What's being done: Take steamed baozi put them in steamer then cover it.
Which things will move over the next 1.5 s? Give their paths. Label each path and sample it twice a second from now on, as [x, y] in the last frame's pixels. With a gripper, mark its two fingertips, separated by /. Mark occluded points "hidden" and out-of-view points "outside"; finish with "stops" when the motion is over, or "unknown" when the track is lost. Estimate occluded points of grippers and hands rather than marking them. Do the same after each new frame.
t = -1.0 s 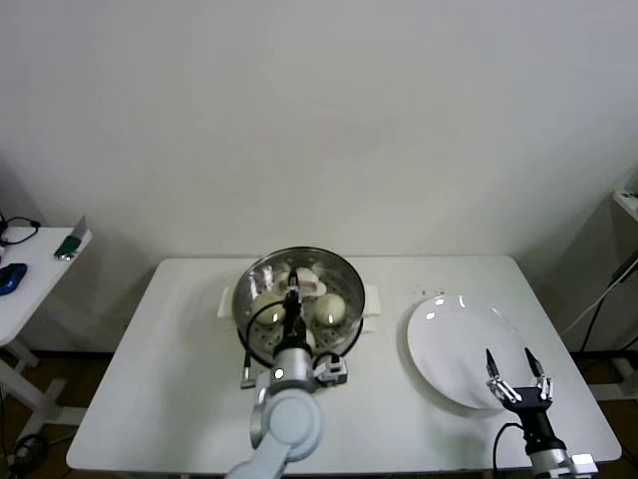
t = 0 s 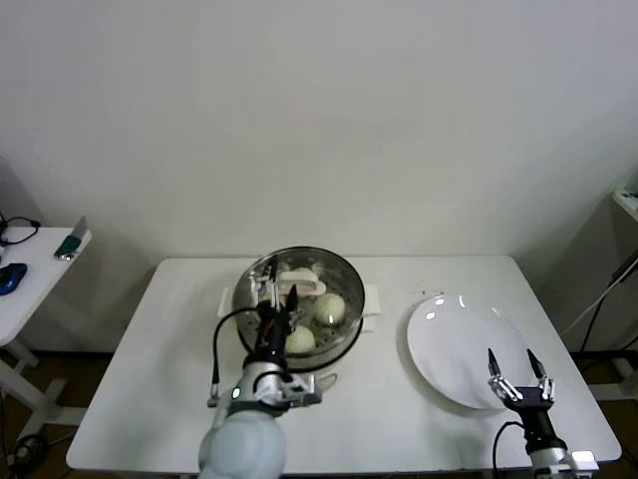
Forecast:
robot's left gripper: [276, 259]/[293, 288] [208, 267]/[249, 287] [164, 304]/[207, 309] [152, 322]/[193, 323]
robot's right gripper: [531, 350]/[492, 348] [531, 353]/[491, 350] [521, 356]/[482, 353] [520, 358]/[480, 356]

